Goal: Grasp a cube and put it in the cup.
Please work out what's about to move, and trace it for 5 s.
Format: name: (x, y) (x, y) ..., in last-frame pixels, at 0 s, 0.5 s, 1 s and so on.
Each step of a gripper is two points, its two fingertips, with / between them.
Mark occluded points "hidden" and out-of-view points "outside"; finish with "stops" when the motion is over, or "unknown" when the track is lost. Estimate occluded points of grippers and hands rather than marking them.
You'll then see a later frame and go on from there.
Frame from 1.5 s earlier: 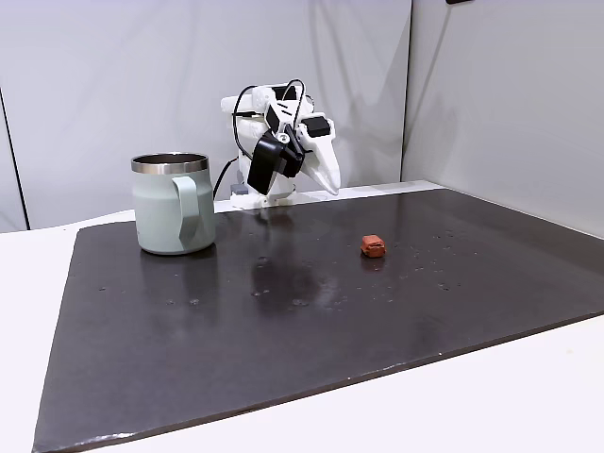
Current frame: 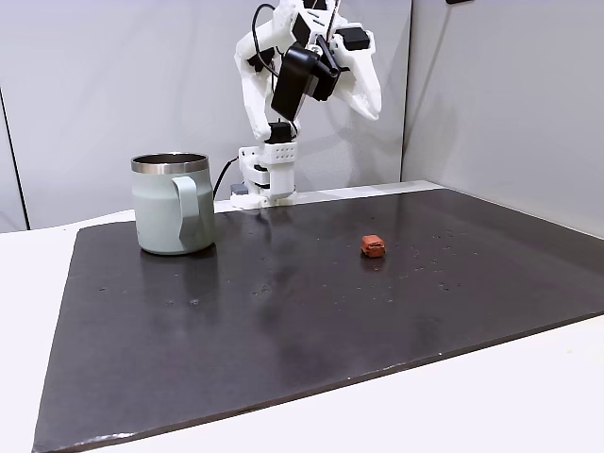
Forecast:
white robot gripper: (377, 118)/(374, 118) (372, 139)/(369, 138) (368, 160)/(365, 158) (366, 179)/(362, 177) (373, 194)/(363, 189) (380, 208)/(365, 200) (387, 225)/(367, 213) (392, 244)/(370, 227) (387, 255)/(366, 234) (381, 258)/(364, 237) (374, 254)/(363, 238)

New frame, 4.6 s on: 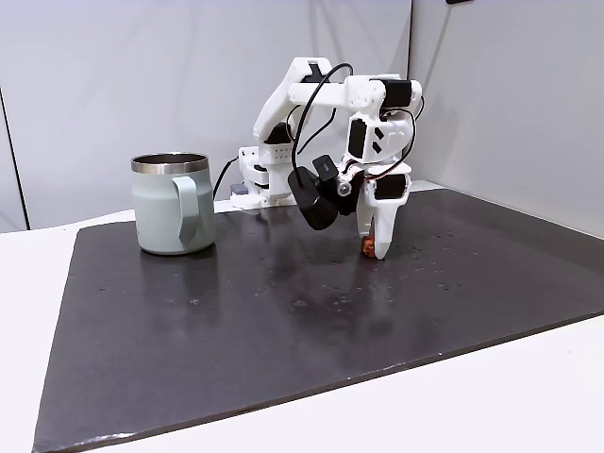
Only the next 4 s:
small red cube: (373, 246) (367, 242) (374, 207) (348, 153) (296, 102) (210, 88) (166, 111) (168, 131) hidden
white robot gripper: (380, 259)/(363, 238) (374, 253)/(363, 238) (382, 216)/(371, 204) (355, 158)/(345, 151) (299, 102)/(294, 99) (206, 86)/(214, 87) (161, 113)/(173, 112) (163, 135)/(173, 131) (163, 144)/(180, 142)

